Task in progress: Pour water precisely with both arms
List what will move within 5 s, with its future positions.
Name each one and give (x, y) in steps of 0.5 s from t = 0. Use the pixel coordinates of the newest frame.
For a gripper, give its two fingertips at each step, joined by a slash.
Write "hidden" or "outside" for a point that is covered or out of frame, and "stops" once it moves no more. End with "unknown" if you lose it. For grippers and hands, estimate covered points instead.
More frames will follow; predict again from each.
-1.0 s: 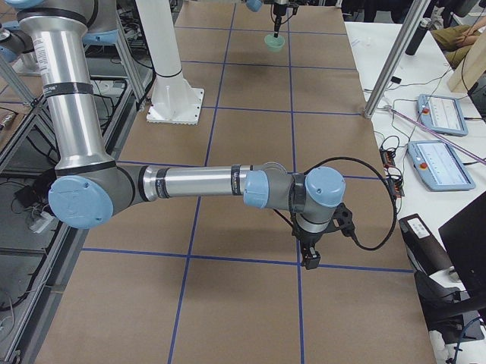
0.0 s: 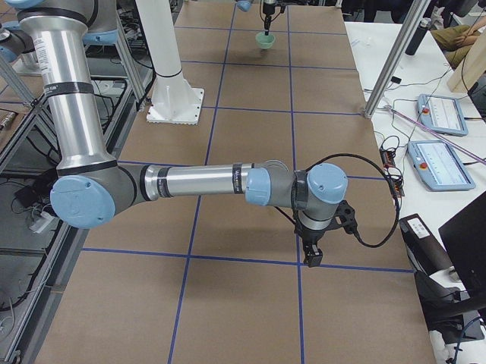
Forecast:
robot's left gripper: (265, 36)/(265, 36) (267, 38)/(267, 38) (272, 30)/(270, 34) (279, 12)/(276, 17) outside outside stops

